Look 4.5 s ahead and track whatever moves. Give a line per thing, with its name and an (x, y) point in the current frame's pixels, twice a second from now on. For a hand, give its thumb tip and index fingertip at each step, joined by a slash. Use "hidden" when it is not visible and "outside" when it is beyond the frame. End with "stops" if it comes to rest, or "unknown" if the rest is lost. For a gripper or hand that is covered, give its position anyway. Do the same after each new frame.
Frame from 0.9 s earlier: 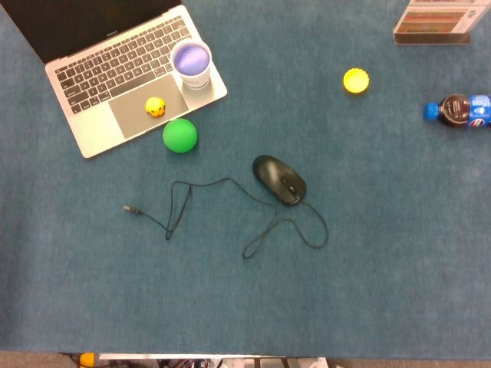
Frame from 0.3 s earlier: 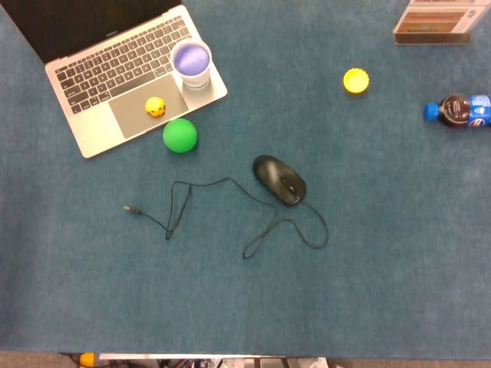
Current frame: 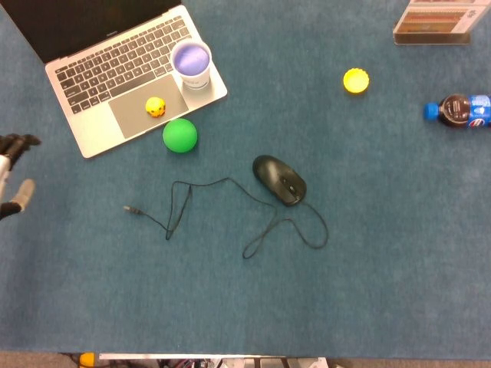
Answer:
black USB mouse cable: (229, 214) (229, 214) (229, 214) (229, 214) (229, 214) (229, 214) (229, 214) (229, 214) (229, 212) (232, 203)
robot hand: (30, 182)/(39, 142) (80, 192)/(94, 156) (96, 211)/(106, 176) (109, 224)/(118, 198) (122, 224)/(128, 201) (126, 219)/(132, 202) (128, 216)/(133, 206) (130, 214)/(132, 209) (130, 204)/(131, 199) (123, 160)/(124, 153)

